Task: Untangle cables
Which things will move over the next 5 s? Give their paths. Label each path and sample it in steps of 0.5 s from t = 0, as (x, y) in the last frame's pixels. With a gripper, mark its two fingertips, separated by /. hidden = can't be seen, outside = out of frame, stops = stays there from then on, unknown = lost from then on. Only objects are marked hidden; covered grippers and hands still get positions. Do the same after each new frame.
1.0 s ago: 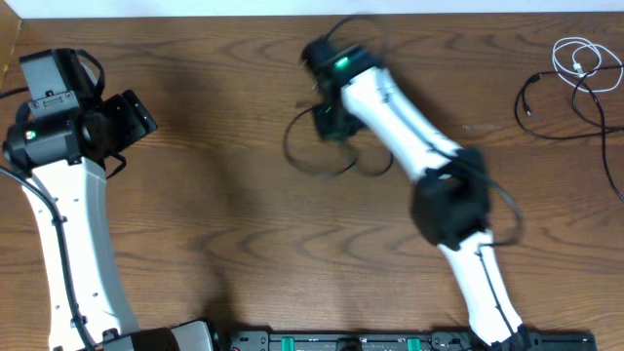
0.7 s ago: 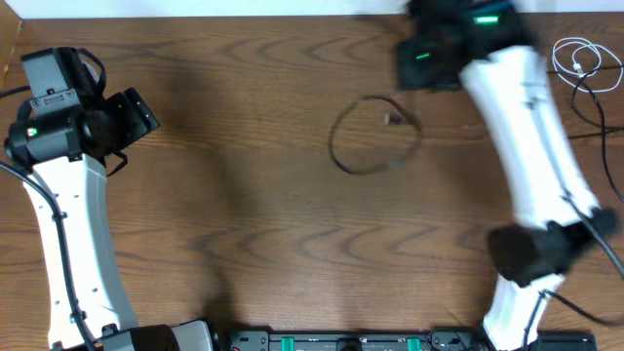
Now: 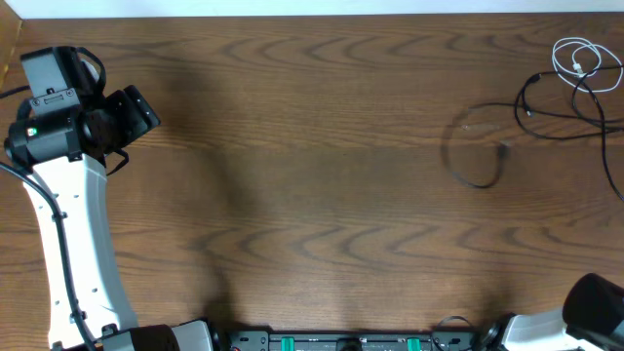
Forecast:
black cable: (505, 138) (558, 162) (601, 181) (601, 181) (595, 189) stops
robot's right gripper: outside outside outside outside outside (617, 15)/outside (529, 83)/(599, 82) (522, 113)/(590, 115) (502, 92)/(577, 78) (470, 146)/(534, 130) (450, 193)/(506, 176)

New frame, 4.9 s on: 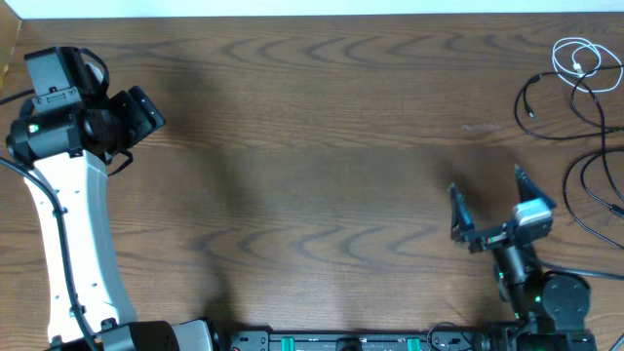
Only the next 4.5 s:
robot's left gripper: (116, 138)/(154, 112) (116, 138)/(154, 112) (116, 138)/(154, 112) (116, 139)/(154, 113) (139, 123)/(187, 113) (161, 181)/(207, 176) (170, 201)/(213, 196) stops
robot's right gripper: (453, 188)/(511, 171) (441, 205)/(493, 190) stops

